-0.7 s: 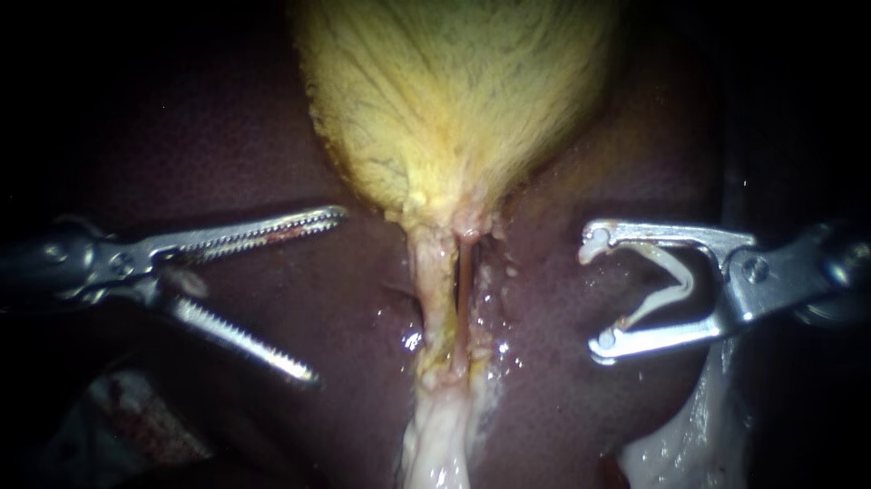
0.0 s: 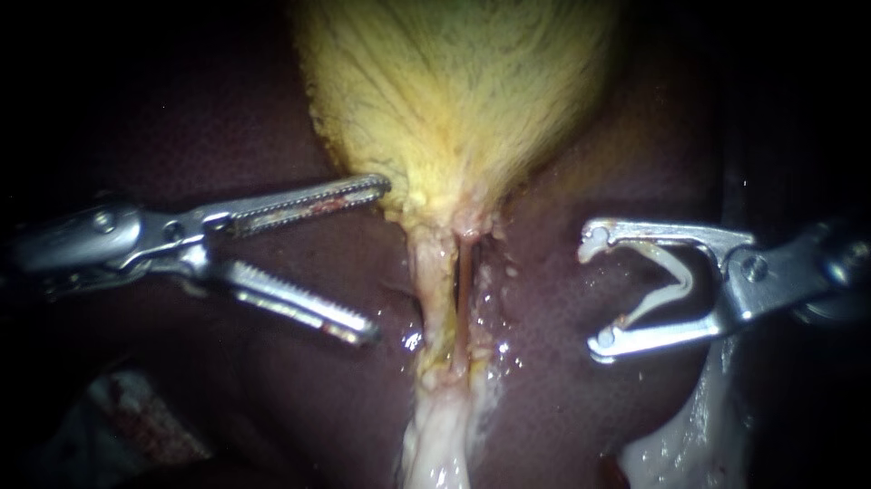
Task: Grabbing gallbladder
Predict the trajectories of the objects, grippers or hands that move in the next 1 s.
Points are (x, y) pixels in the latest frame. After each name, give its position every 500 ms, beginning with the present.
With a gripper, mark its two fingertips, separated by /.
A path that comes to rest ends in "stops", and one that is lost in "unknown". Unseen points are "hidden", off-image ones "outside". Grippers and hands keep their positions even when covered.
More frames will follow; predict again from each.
left gripper: (388, 183)/(376, 334) (422, 190)/(431, 284) (434, 203)/(437, 228)

